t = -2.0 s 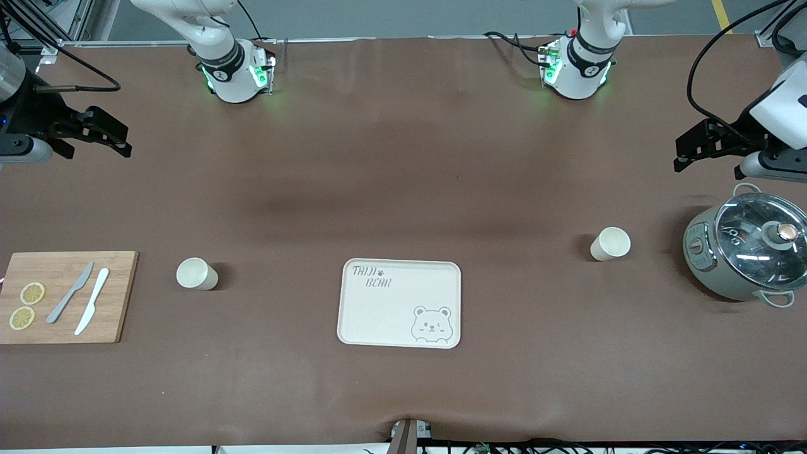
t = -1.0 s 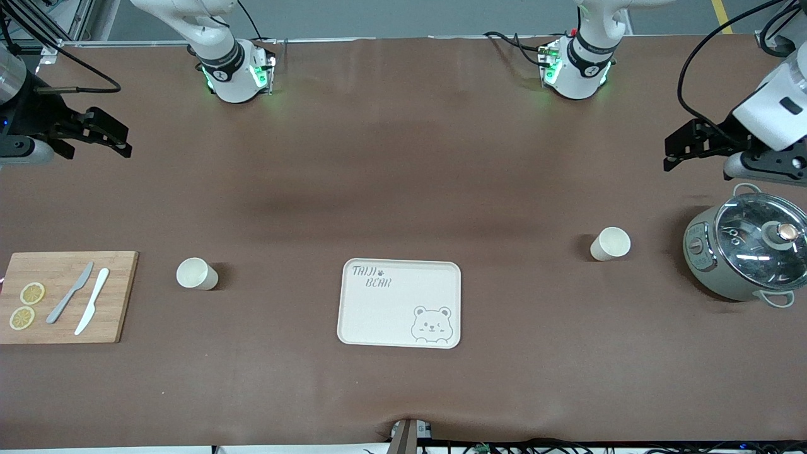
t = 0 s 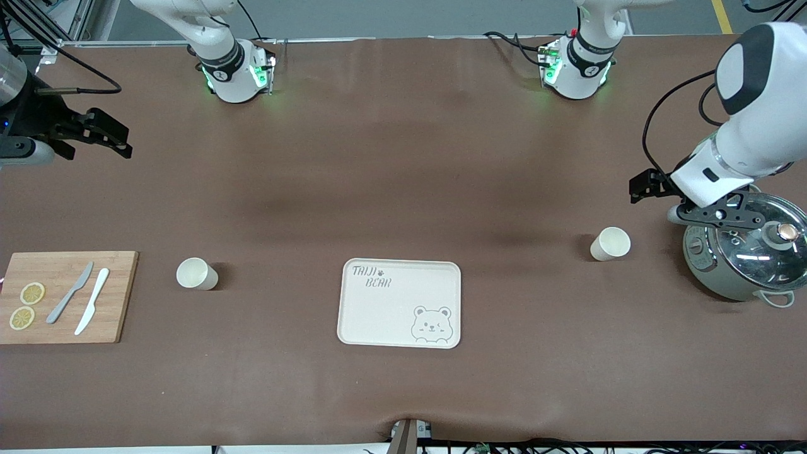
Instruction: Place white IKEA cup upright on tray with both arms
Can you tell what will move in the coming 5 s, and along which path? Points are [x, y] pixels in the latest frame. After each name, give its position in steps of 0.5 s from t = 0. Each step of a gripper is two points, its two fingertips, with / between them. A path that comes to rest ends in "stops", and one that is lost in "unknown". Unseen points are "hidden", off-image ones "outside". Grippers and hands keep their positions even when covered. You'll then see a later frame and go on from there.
robot's left gripper: [634, 199]/[680, 205] [620, 209]/[662, 214] [606, 216]/[645, 221] [596, 222]/[634, 227] [583, 233]/[619, 239] [577, 237]/[612, 242] [572, 239]/[605, 244] [573, 239]/[606, 244] [582, 240]/[616, 246] stops

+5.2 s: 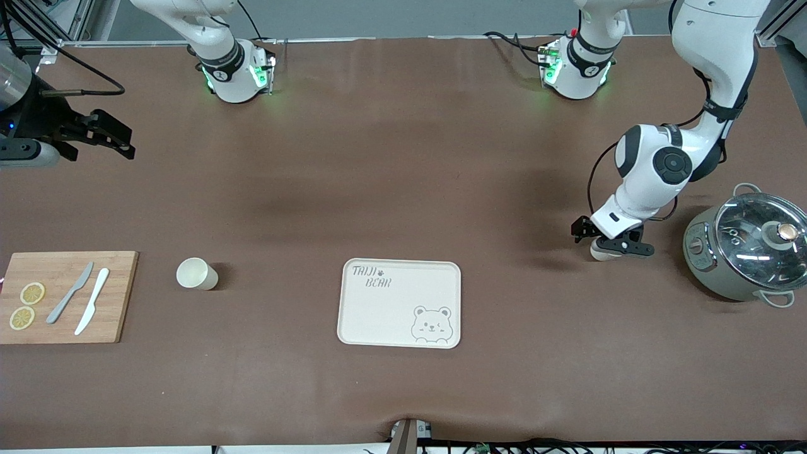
white cup: [610, 243] [610, 243] [606, 246] [607, 248] [610, 245] [612, 236] [604, 222] [596, 216] hidden [514, 233] [492, 238]
robot's left gripper: [578, 240]/[612, 246] [585, 244]/[601, 246] [592, 246]/[593, 247] [592, 247]/[593, 247] [602, 246]/[603, 247] [598, 238]/[600, 238] [590, 221]/[592, 221] [584, 216]/[586, 216] [542, 224]/[544, 224] [506, 239]/[508, 239] [471, 249]/[473, 249]

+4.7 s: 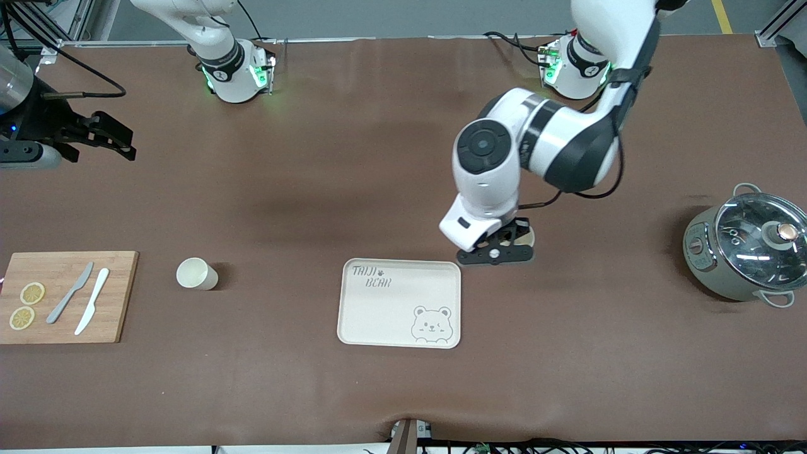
white cup: [514, 233] [482, 241] [455, 251] [446, 255] [438, 259] [440, 266] [437, 273] [435, 276] stops
robot's left gripper: [496, 243]/[497, 243] [462, 251]/[463, 251] [437, 259]/[439, 259] [421, 261]/[422, 261] [422, 265]/[423, 265] [426, 273]/[427, 272] [428, 280]/[430, 280] [423, 281]/[425, 281] stops

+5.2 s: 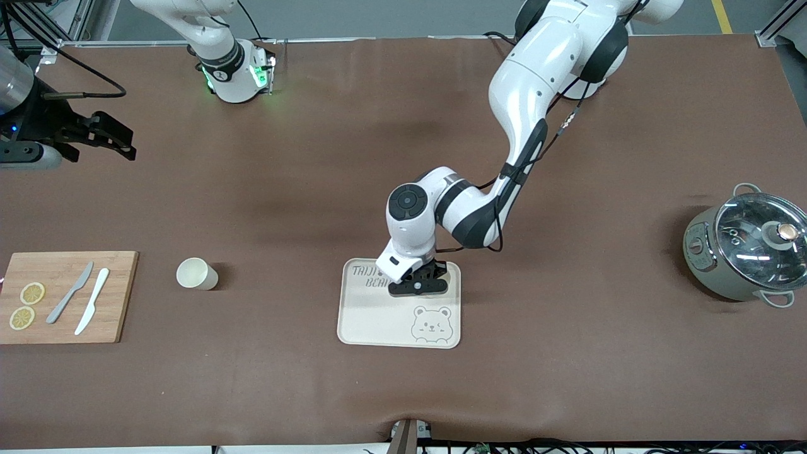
robot's left gripper: [420, 283]/[421, 283] [419, 281]/[421, 281] [419, 281]/[421, 281] [412, 281]/[428, 280] [411, 281]/[430, 279] [413, 279]/[432, 277] [415, 277]/[434, 275] [417, 273]/[437, 271] [426, 257]/[449, 254] [473, 240]/[521, 237] [542, 247]/[596, 248]

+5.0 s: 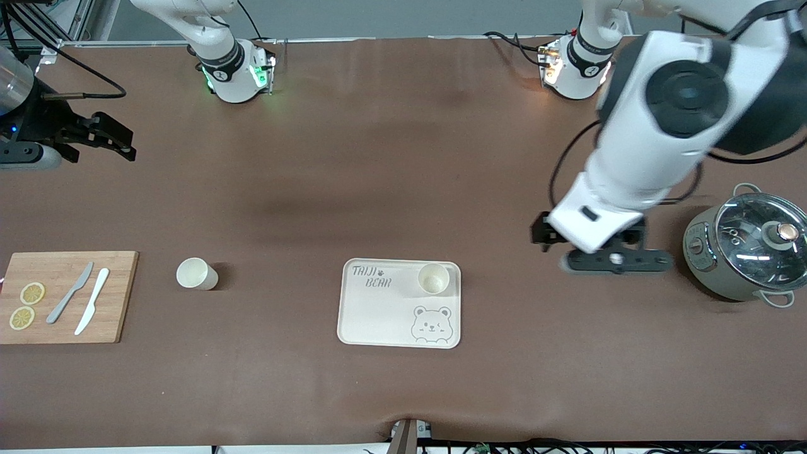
robot's left gripper: [546, 248]/[600, 248] [658, 255]/[719, 260] [725, 258]/[787, 263] [749, 252]/outside [744, 214]/[805, 214] [719, 188]/[775, 188] [694, 171]/[747, 173] [690, 170]/[744, 172] [687, 168]/[740, 169] [679, 167]/[732, 170] [674, 168]/[727, 171]
robot's right gripper: [80, 157]/[132, 155] [76, 164]/[128, 162] [43, 202]/[94, 196] [24, 243]/[71, 241] [48, 275]/[92, 274] [88, 297]/[127, 296] [102, 289]/[139, 287] [114, 287]/[150, 286] [126, 285]/[161, 283] [136, 280]/[170, 278] [159, 267]/[193, 263]

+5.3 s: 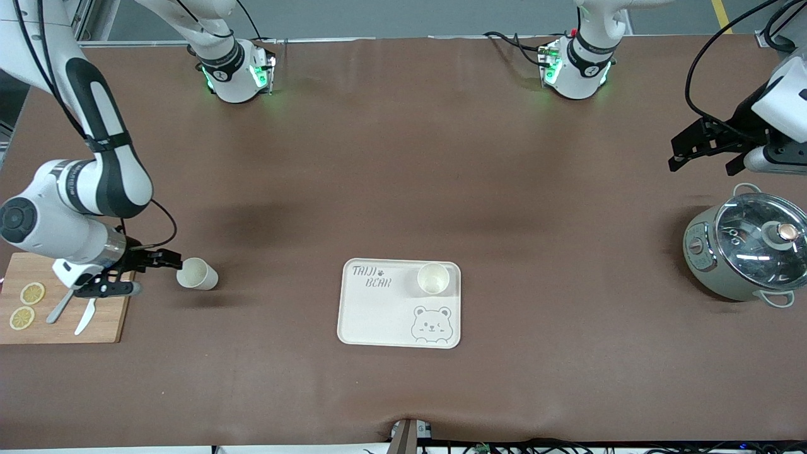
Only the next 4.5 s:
robot's right gripper: [144, 269]/[179, 266] [134, 273]/[169, 271] [142, 280]/[175, 278] [148, 284]/[181, 282] [151, 282]/[184, 280] [152, 282]/[184, 279] [158, 280]/[189, 278] [167, 280]/[186, 279] [172, 280]/[183, 279] [178, 280]/[181, 280]

